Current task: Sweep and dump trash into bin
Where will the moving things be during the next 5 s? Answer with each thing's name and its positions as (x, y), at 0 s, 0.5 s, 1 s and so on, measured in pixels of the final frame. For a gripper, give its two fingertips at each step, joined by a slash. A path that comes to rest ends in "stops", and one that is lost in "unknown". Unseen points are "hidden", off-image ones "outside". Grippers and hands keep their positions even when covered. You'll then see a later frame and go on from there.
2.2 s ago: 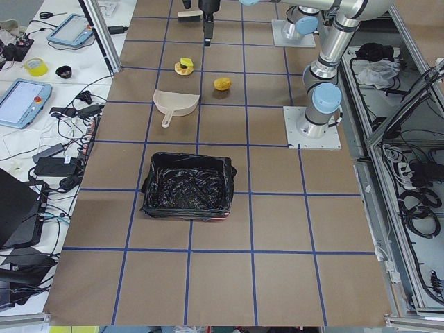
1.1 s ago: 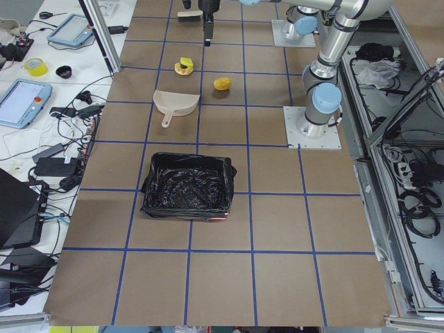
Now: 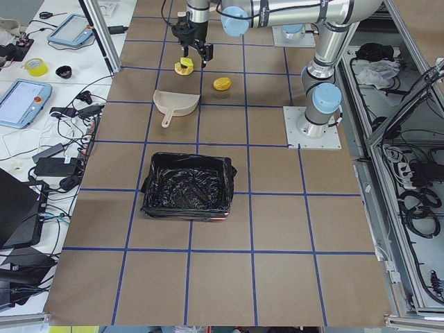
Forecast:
beige dustpan: (176, 105) (176, 105) (176, 105) (176, 105) (176, 105) (175, 104) (176, 100) (178, 93) (180, 86) stops
beige hand brush: (194, 15) (194, 15) (194, 15) (194, 15) (194, 15) (193, 14) (194, 18) (198, 27) (202, 36) hidden hidden
robot's left gripper: (202, 72)/(185, 64) (190, 93)/(170, 89) (181, 108)/(162, 105) (179, 116)/(160, 114) (179, 119)/(161, 118) (178, 123)/(164, 122) (172, 116)/(165, 115) (171, 98)/(165, 97) (177, 98)/(170, 97) (178, 101)/(172, 100) (178, 102)/(172, 101)
robot's right gripper: outside (215, 11)/(212, 4) (215, 14)/(213, 8) (216, 14)/(214, 9) (215, 13)/(215, 10) (214, 11)/(213, 8) (216, 14)/(216, 11) (223, 31)/(223, 28) (228, 47)/(229, 44) (223, 59)/(224, 56) (214, 69)/(214, 67)

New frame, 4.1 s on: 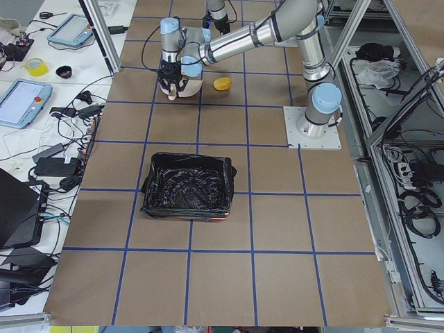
beige dustpan: (180, 84) (181, 85) (181, 85) (181, 86) (180, 85) (191, 89) (202, 93) (212, 97) (220, 100) (227, 102) (228, 103)
orange-yellow bread roll: (222, 84) (222, 84) (222, 84) (222, 84) (222, 84) hidden hidden hidden hidden (241, 81) (241, 84)
robot's left gripper: (177, 99)/(171, 98) (178, 101)/(172, 101) (178, 102)/(172, 101) (178, 101)/(171, 101) (175, 101)/(168, 100) (183, 110)/(177, 110) (205, 112)/(199, 112) (207, 113)/(201, 112) (211, 114)/(204, 113) (223, 119)/(217, 119) (224, 124)/(217, 123)
robot's right gripper: (228, 51)/(229, 48) (221, 61)/(222, 59) (211, 70)/(211, 69) (211, 65)/(211, 64) (221, 53)/(222, 51) (234, 50)/(236, 47) (251, 62)/(253, 59) (254, 67)/(256, 63) (257, 68)/(260, 65) (260, 69)/(262, 66) (259, 72)/(261, 68)

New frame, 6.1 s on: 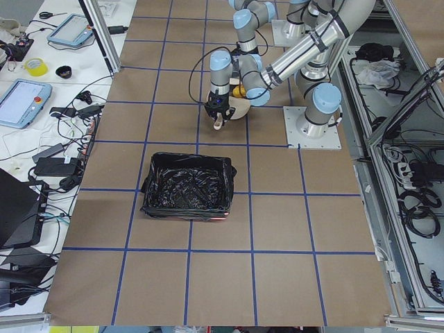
beige dustpan: (228, 107) (228, 107) (228, 106) (228, 106) (227, 105) (227, 105) (226, 105) (224, 103) (220, 100) (212, 98) (196, 98)
beige hand brush: hidden (221, 91) hidden hidden hidden (232, 94) (232, 94) (226, 80) (217, 59) (207, 40) (198, 22)
yellow sponge piece: hidden hidden hidden hidden hidden hidden (232, 104) (230, 101) (228, 97) (219, 95) (204, 95)
orange-yellow bread roll: (240, 92) (239, 92) (238, 91) (236, 90) (232, 92) (227, 96) hidden hidden hidden hidden hidden
robot's left gripper: (223, 125)/(216, 124) (223, 125)/(216, 124) (222, 125)/(216, 124) (223, 124)/(216, 123) (223, 124)/(216, 123) (222, 124)/(216, 123) (222, 124)/(216, 123) (220, 123)/(214, 122) (217, 121)/(211, 120) (211, 109)/(204, 108) (198, 108)/(191, 107)
robot's right gripper: (257, 85)/(259, 82) (249, 94)/(250, 92) (250, 83)/(251, 80) (264, 70)/(265, 67) (276, 83)/(278, 79) (267, 96)/(269, 93) (261, 100)/(262, 97) (262, 88)/(263, 85) (250, 70)/(252, 67) (230, 38)/(231, 34) (215, 11)/(215, 8)

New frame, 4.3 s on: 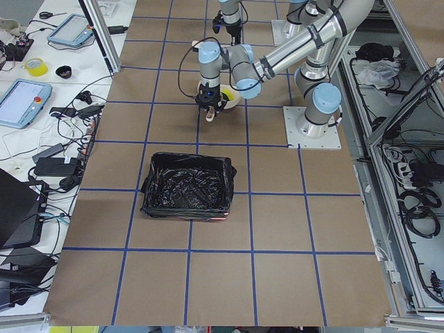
beige dustpan: (219, 98) (203, 98) (188, 98) (178, 112) (173, 139) (170, 163) (167, 173) (162, 171) (158, 170) (152, 162) (144, 152)
beige hand brush: (212, 47) (202, 30) (193, 13) (188, 7) (189, 11) stops
yellow sponge piece: (226, 95) (211, 95) (196, 94) (187, 108) (183, 134) (180, 158) (180, 171) (183, 176) (186, 180) (185, 181) (182, 180)
pale curved bread piece: hidden hidden (165, 90) hidden hidden hidden hidden hidden (182, 171) (189, 172) (200, 175)
orange-yellow bread roll: hidden hidden (163, 83) hidden hidden hidden hidden hidden (214, 195) stops
robot's left gripper: (215, 116)/(209, 115) (205, 106)/(198, 105) (188, 115)/(180, 114) (178, 138)/(169, 137) (169, 169)/(160, 167) (160, 194)/(151, 192) (151, 208)/(143, 204) (132, 200)/(125, 193) (123, 177)/(118, 168) (114, 158)/(112, 148) (108, 142)/(108, 132)
robot's right gripper: (238, 53)/(239, 49) (222, 23)/(222, 20) (210, 5)/(210, 2) (210, 6)/(210, 4) (211, 12)/(211, 10) (210, 13)/(210, 11) (210, 15)/(210, 11) (207, 13)/(208, 5) outside outside outside

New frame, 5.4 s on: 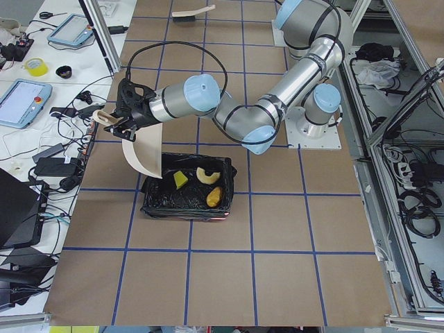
beige dustpan: (139, 145) (139, 122) (147, 110) (155, 98) (163, 93) (169, 97) (171, 99) (172, 101) stops
robot's left gripper: (105, 129)/(106, 119) (103, 107)/(103, 98) (116, 104)/(112, 96) (136, 98)/(128, 93) (161, 106)/(154, 104) (169, 115)/(162, 114) (170, 119)/(163, 119) (171, 120)/(164, 120) (172, 121)/(165, 121) (172, 114)/(155, 111) (166, 92)/(152, 82)

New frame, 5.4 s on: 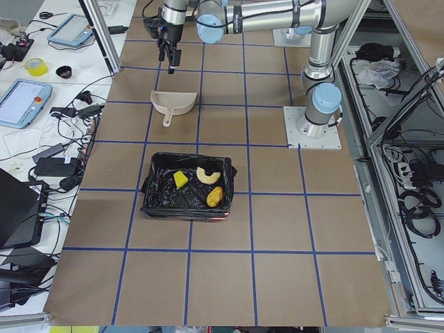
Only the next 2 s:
robot's left gripper: (170, 74)/(161, 62) (185, 60)/(180, 49) (206, 44)/(205, 31) (213, 44)/(216, 31) (209, 57)/(210, 43)

